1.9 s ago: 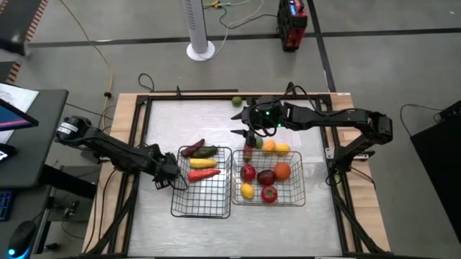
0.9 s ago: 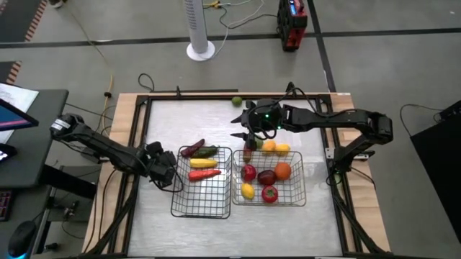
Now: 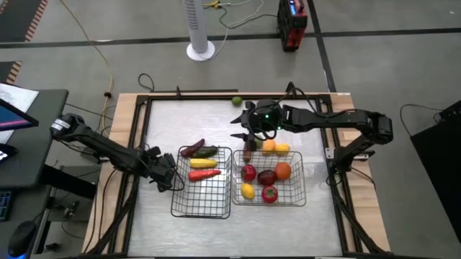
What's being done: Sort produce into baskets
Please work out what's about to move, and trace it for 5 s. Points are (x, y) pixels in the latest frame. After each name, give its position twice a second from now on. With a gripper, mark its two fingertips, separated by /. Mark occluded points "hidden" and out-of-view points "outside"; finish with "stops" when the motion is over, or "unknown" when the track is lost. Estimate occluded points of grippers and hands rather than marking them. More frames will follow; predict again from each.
white garlic bulb: hidden hidden (190, 163) (196, 167) (197, 168) stops
robot's left gripper: (167, 167)/(170, 174) (159, 159)/(162, 167) (189, 157)/(192, 168) (188, 141)/(193, 154) (173, 137)/(179, 147) (167, 149)/(173, 157) (173, 152)/(177, 160) (174, 150)/(179, 158) (177, 152)/(180, 161) (178, 155)/(179, 157) (177, 153)/(177, 153)

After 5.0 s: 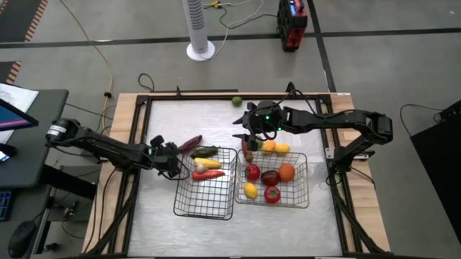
purple sweet potato: (190, 145) (191, 140) (194, 141) (207, 174) (218, 198) stops
green lime: (237, 101) (237, 101) (237, 101) (237, 101) (237, 101) (237, 101) (237, 101) (237, 101) (237, 101) (232, 106) (229, 107)
robot's left gripper: (177, 153)/(177, 153) (174, 143)/(174, 143) (183, 154)/(183, 154) (184, 161)/(184, 166) (180, 133)/(183, 138) (183, 118)/(186, 123) (188, 121)/(191, 125) (190, 119)/(193, 124) (192, 119)/(195, 124) stops
robot's right gripper: (233, 135)/(233, 123) (233, 135)/(234, 123) (233, 134)/(234, 122) (233, 134)/(233, 122) (232, 116)/(235, 105) (231, 107)/(235, 97) (232, 104)/(239, 92) (233, 103)/(239, 94) (233, 105)/(239, 96) (234, 112)/(237, 102) (229, 108)/(234, 98)

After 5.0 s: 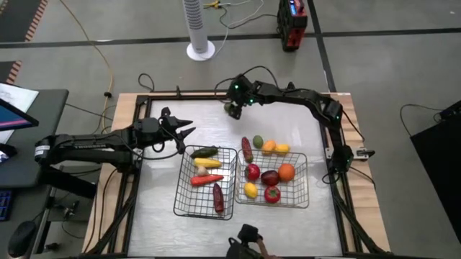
robot's left gripper: (193, 122)/(195, 127) (193, 122)/(196, 127) (193, 120)/(195, 125) (193, 121)/(195, 126) (198, 122)/(200, 126) (217, 115)/(219, 119) (227, 114)/(229, 120) (231, 110)/(236, 119) (231, 105)/(237, 113) (230, 109)/(236, 116) (229, 114)/(233, 121)
robot's right gripper: (229, 108)/(234, 98) (228, 107)/(233, 98) (228, 111)/(232, 102) (229, 116)/(231, 108) (228, 115)/(230, 105) (238, 123)/(241, 112) (249, 122)/(253, 112) stops

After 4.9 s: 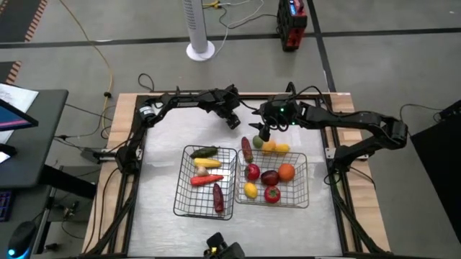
green lime: hidden hidden hidden (243, 165) (250, 174) (261, 189) (264, 192) (264, 192) (266, 192) (271, 194) (272, 194)
robot's left gripper: (229, 114)/(234, 121) (227, 114)/(230, 120) (229, 138)/(226, 145) (234, 164)/(229, 173) (257, 163)/(254, 173) (258, 157)/(255, 172) (235, 138)/(235, 152) (201, 134)/(204, 147) (194, 131)/(198, 143) stops
robot's right gripper: (249, 124)/(252, 113) (250, 125)/(253, 115) (259, 122)/(263, 112) (264, 117)/(268, 107) (264, 118)/(268, 108) (264, 118)/(269, 108) (264, 119)/(268, 109) (263, 132)/(267, 123) (274, 143)/(278, 134) (274, 143)/(278, 134) (285, 126)/(293, 118)

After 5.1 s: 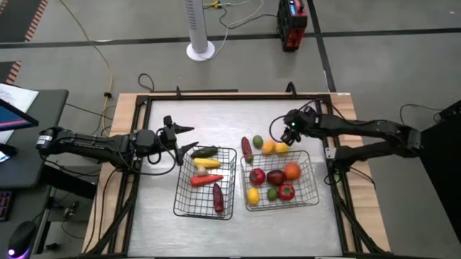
green lime: (272, 194) (271, 198) (270, 202) (268, 206) stops
orange-yellow mango: (269, 147) (269, 147) (269, 147) (269, 147) (269, 147) (269, 147) (269, 147) (269, 147) (269, 147) hidden (281, 144)
yellow lemon: (282, 148) (280, 150) (281, 155) (281, 159) stops
silver wire basket: (279, 181) (279, 185) (278, 189) (277, 193) stops
robot's right gripper: (286, 127)/(293, 119) (284, 143)/(290, 134) (281, 147)/(287, 137) (278, 148)/(284, 138) (281, 150)/(285, 140) (282, 150)/(289, 143) (268, 148)/(269, 138) (273, 148)/(267, 138) (271, 151)/(265, 141) (275, 154)/(268, 144) (270, 148)/(266, 140)

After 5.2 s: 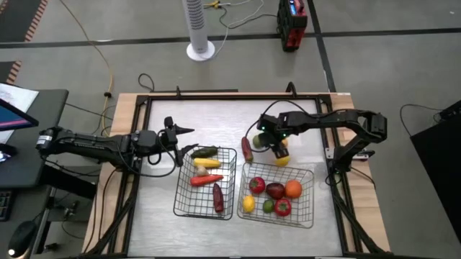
orange-yellow mango: (281, 144) (281, 147) (279, 153) (274, 161) (270, 168) (267, 174) (264, 179) stops
robot's right gripper: (270, 147)/(267, 137) (282, 150)/(277, 136) (284, 149)/(279, 140) (275, 142)/(273, 131) (272, 180)/(271, 169) (271, 184)/(273, 171) (268, 159)/(271, 146) (260, 140)/(264, 129) (256, 145)/(260, 133) (255, 141)/(257, 131) (260, 141)/(262, 130)

